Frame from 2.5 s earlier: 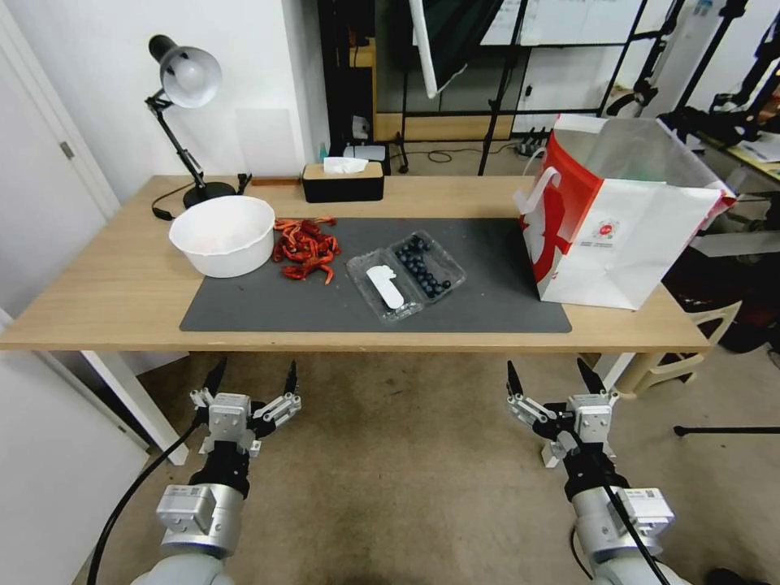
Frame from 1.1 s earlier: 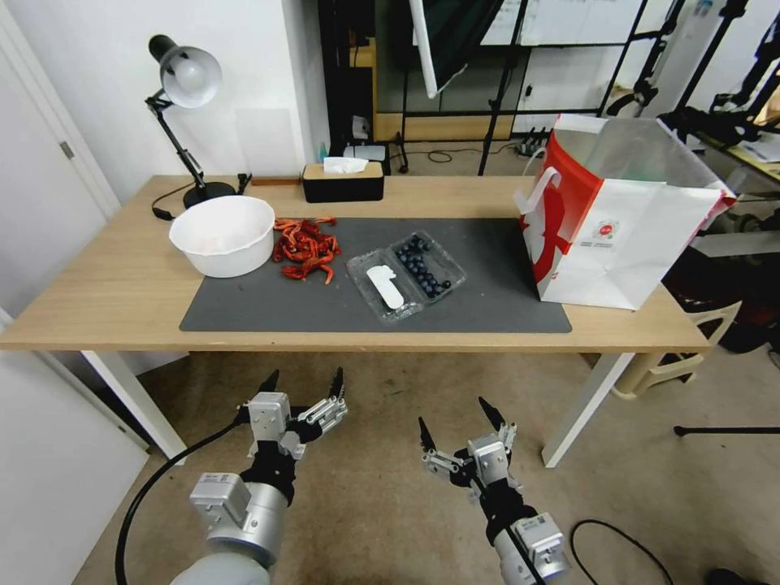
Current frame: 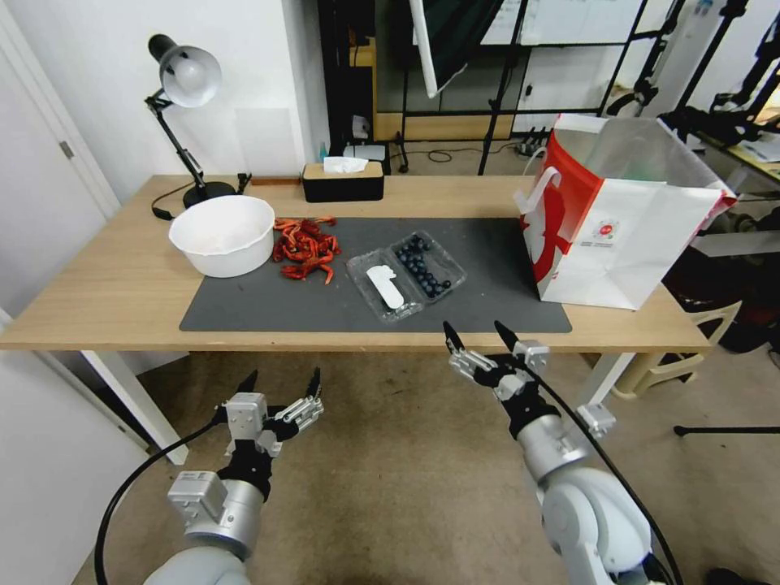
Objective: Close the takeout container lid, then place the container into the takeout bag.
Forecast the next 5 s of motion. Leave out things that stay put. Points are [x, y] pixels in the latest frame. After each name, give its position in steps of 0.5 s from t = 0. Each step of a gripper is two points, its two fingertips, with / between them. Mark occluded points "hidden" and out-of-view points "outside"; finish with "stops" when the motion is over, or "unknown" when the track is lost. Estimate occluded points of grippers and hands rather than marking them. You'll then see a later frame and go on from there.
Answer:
clear plastic blueberry container: [406, 275] [406, 275] [406, 275] [406, 275] [406, 275] [405, 276] [402, 276] [396, 275] [390, 274] stops
robot's left gripper: [259, 372]/[318, 369] [249, 376]/[307, 372] [243, 381]/[301, 375] [240, 382]/[298, 376] [236, 384]/[293, 377] [235, 386]/[292, 378] [234, 386]/[291, 378] [231, 388]/[289, 380] [222, 384]/[280, 378] stops
robot's right gripper: [495, 324]/[446, 325] [453, 313]/[415, 302] [430, 309]/[394, 293] [432, 311]/[395, 295] [423, 312]/[385, 298] [417, 308]/[379, 293] [414, 307]/[376, 292] [400, 296]/[361, 284] [382, 299]/[341, 287] [393, 302]/[351, 292] [475, 310]/[427, 312]

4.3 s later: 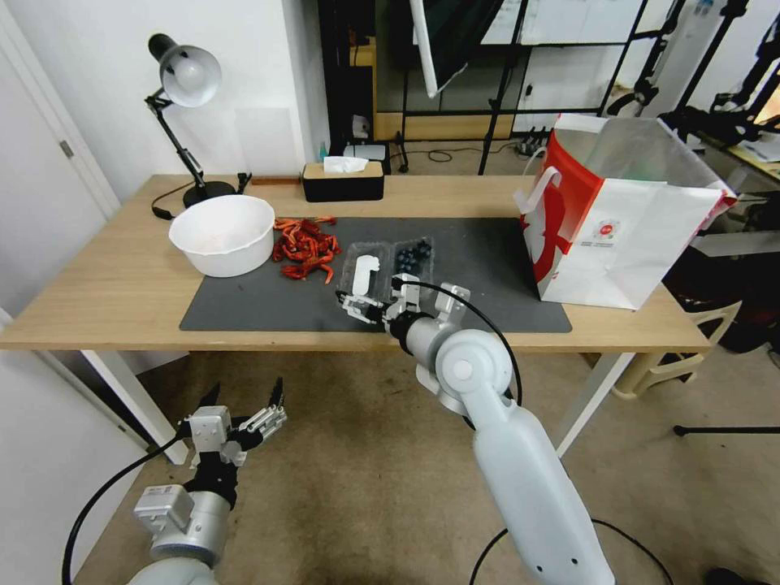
robot's left gripper: [222, 384]/[280, 378] [222, 382]/[280, 376] [227, 382]/[284, 379] [232, 376]/[287, 378] [236, 375]/[290, 376] [282, 356]/[326, 352] [335, 336]/[359, 314] [356, 333]/[381, 305] [370, 312]/[391, 276] [376, 310]/[398, 273] [376, 310]/[397, 273]
robot's right gripper: [380, 305]/[338, 293] [441, 300]/[395, 298] [516, 314]/[464, 320] [512, 332]/[459, 343] [502, 341]/[448, 353] [505, 352]/[450, 366] [483, 354]/[430, 372] [487, 363]/[434, 381] [493, 368]/[439, 386] stops

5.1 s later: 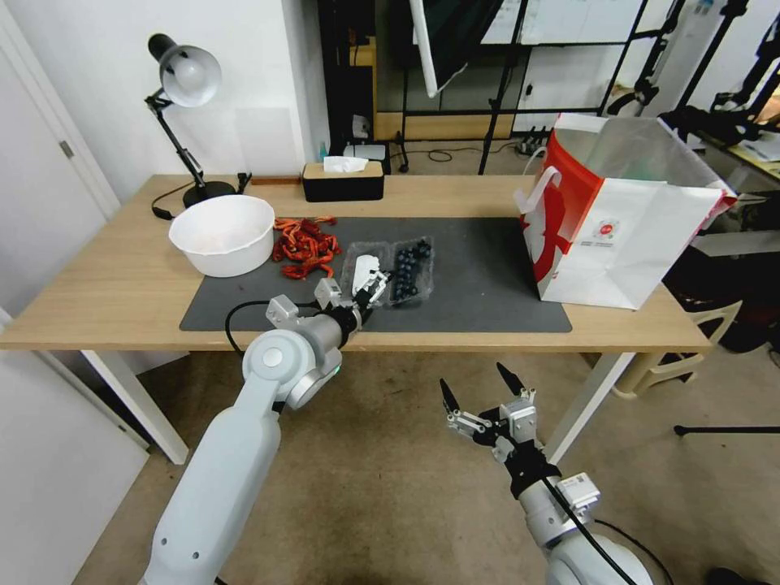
clear plastic blueberry container: [388, 272] [390, 269] [392, 266] [400, 268] [407, 270] [414, 272] stops
robot's left gripper: [374, 309]/[395, 273] [370, 306]/[390, 269] [364, 287]/[388, 257] [380, 264]/[408, 243] [413, 270]/[444, 253] [416, 281]/[440, 255] [417, 285]/[429, 275] [422, 282]/[422, 282] [422, 284]/[422, 284] [417, 284]/[417, 284] [414, 286]/[414, 286]
robot's right gripper: [496, 365]/[442, 382] [493, 368]/[439, 385] [489, 375]/[435, 392] [489, 378]/[434, 395] [489, 379]/[434, 396] [490, 379]/[434, 396] [526, 344]/[471, 353] [540, 302]/[503, 287] [500, 294]/[468, 273] [470, 290]/[436, 267] [456, 287]/[423, 264]

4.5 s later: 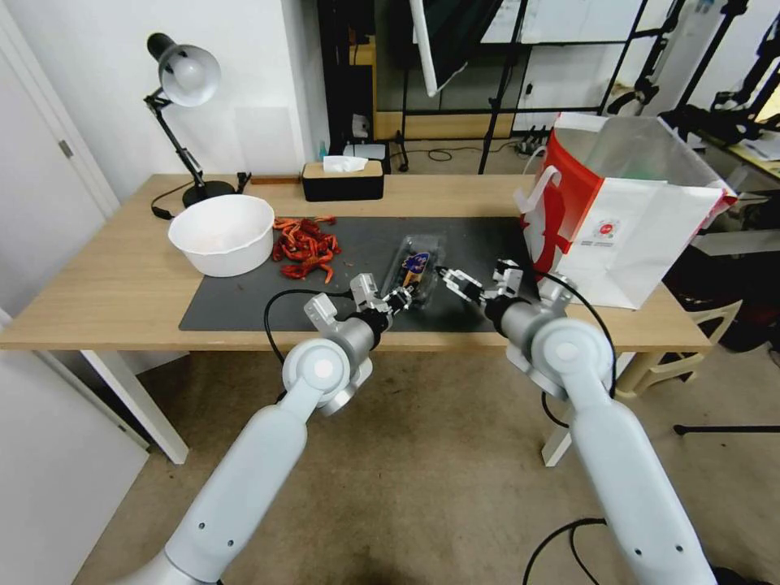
clear plastic blueberry container: [414, 272] [414, 272] [414, 272] [413, 272] [410, 274] [411, 273] [408, 254] [443, 184] [538, 115] [668, 54] hidden
robot's left gripper: [417, 284]/[417, 284] [414, 286]/[414, 286] [410, 286]/[410, 286] [406, 286]/[407, 286] [402, 284]/[403, 284] [389, 283]/[389, 283] [346, 301]/[346, 300] [290, 317]/[313, 313] [240, 344]/[290, 341] [240, 367]/[289, 362] [242, 370]/[290, 365]
robot's right gripper: [470, 290]/[436, 267] [456, 287]/[423, 264] [437, 284]/[403, 262] [425, 285]/[400, 268] [415, 285]/[408, 280] [418, 278]/[418, 278] [415, 257]/[415, 257] [418, 225]/[418, 225] [460, 160]/[459, 160] [627, 71]/[627, 70] [676, 117]/[656, 111]

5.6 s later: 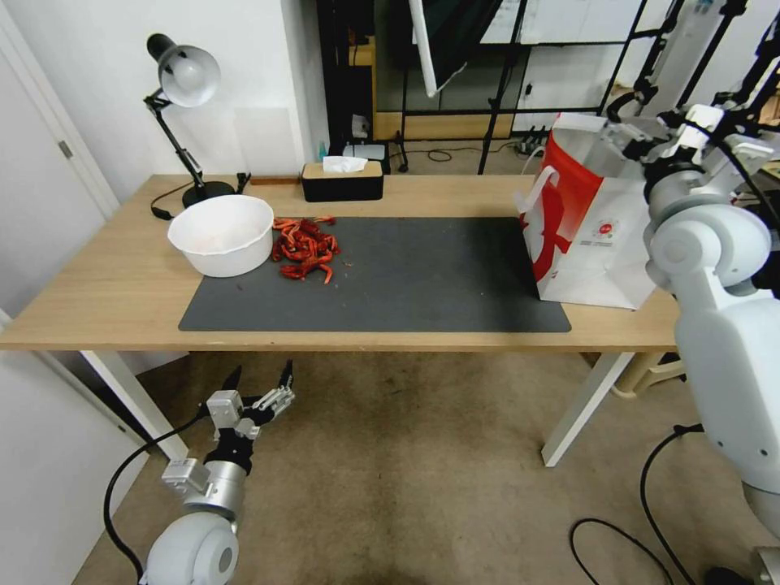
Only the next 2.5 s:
robot's right gripper: [668, 126]/[610, 111] [608, 150]/[546, 153] [579, 249]/[519, 257] [578, 331]/[518, 335] [562, 366]/[507, 364] [561, 366]/[506, 364]

